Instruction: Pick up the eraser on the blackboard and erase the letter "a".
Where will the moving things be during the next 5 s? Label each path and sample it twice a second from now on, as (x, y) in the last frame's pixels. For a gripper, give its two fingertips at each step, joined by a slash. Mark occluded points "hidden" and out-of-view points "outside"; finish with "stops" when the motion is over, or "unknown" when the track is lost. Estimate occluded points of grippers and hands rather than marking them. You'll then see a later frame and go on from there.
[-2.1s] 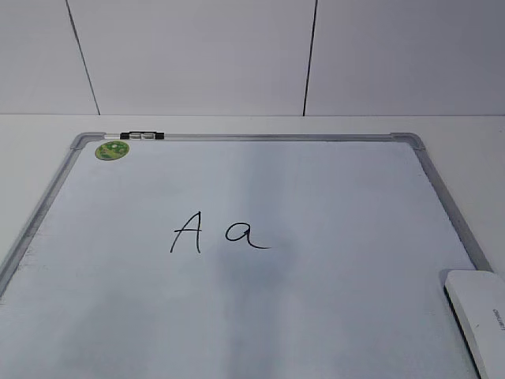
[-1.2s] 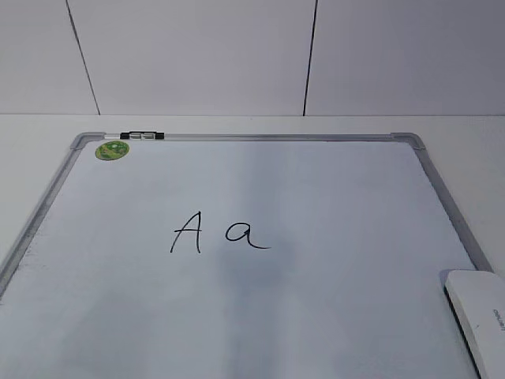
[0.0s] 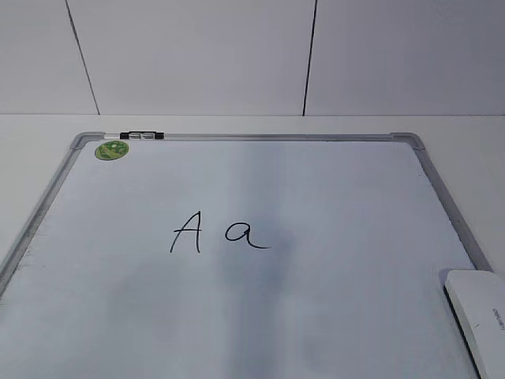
robot's left gripper: outside outside outside outside/(29, 164) (16, 165)/(65, 171) (40, 203)/(84, 208) (37, 212)/(82, 212) (42, 216)/(86, 215) (44, 216)/(87, 216) (49, 222)/(89, 221) (62, 224)/(78, 223)

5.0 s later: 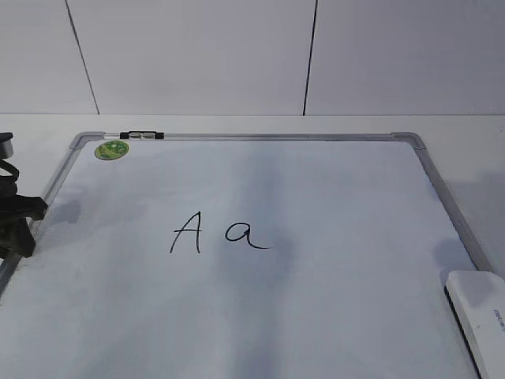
robot's right gripper: outside outside outside outside outside (503, 315)/outside (489, 328)/outside (476, 327)/outside (472, 335)/outside (468, 335)/outside (471, 333)/outside

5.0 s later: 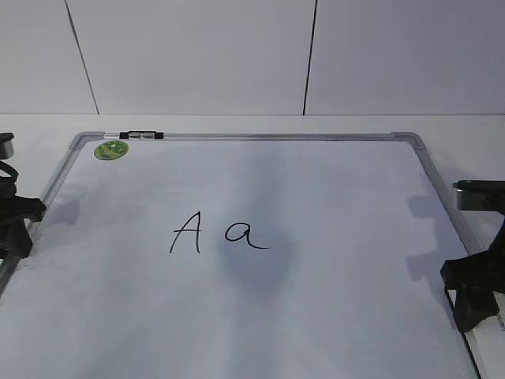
white board eraser: (496, 334) (496, 334) (496, 334) (496, 334) (496, 334) (496, 334) (496, 334) (496, 328) (492, 296) (463, 261) (379, 232)
robot's right gripper: (471, 333)/outside (472, 333)/outside (472, 332)/outside (472, 332)/outside (472, 332)/outside (473, 332)/outside (475, 335)/outside (475, 334)/outside (472, 296)/outside (440, 251)/(488, 246) (352, 224)/(392, 212)

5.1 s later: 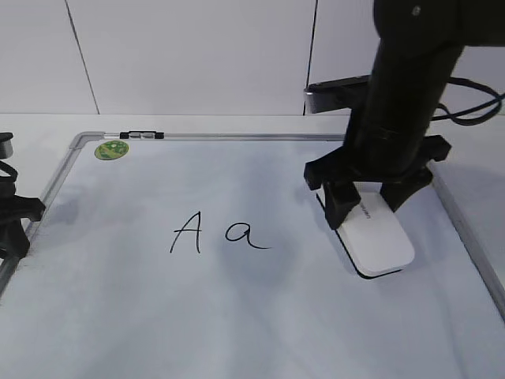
white board eraser: (365, 227) (312, 231) (279, 227) (277, 228) (271, 232) (263, 238) (253, 246) (254, 245) (262, 239) (270, 232) (293, 226)
robot's right gripper: (340, 221)/(380, 208) (290, 226)/(326, 212) (257, 223)/(290, 209) (254, 228)/(287, 213) (252, 229)/(285, 214) (238, 239)/(270, 220) (223, 248)/(257, 230) (229, 245)/(262, 226) (236, 240)/(269, 223) (250, 231)/(284, 216) (265, 216)/(298, 201)

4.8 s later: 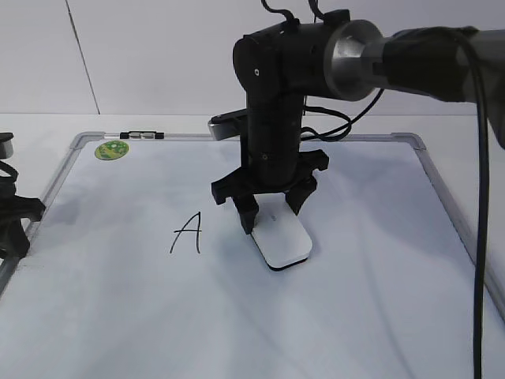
white board eraser: (275, 229) (312, 224) (350, 218) (405, 220) (435, 215) (447, 212) (444, 213) (441, 214) (440, 218) (439, 223) (439, 223)
robot's right gripper: (256, 226)/(290, 212) (267, 186)/(302, 173) (284, 205)/(321, 194) (379, 218)/(419, 212) (419, 209)/(460, 206) (425, 208)/(466, 204) (425, 208)/(466, 204) (418, 213)/(457, 209) (416, 219)/(455, 215) (414, 222)/(459, 217) (409, 222)/(459, 217)

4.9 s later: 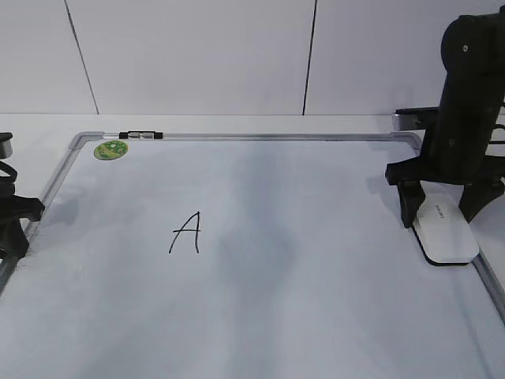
robot's left gripper: (60, 224)/(70, 224) (41, 224)/(78, 225) (33, 226)/(79, 227) (21, 104)/(71, 107) outside/(9, 0) outside outside outside outside outside outside
robot's right gripper: (410, 225)/(461, 220) (403, 204)/(452, 200) (407, 190)/(456, 185) (417, 121)/(468, 117) (463, 24)/outside outside outside outside outside outside outside

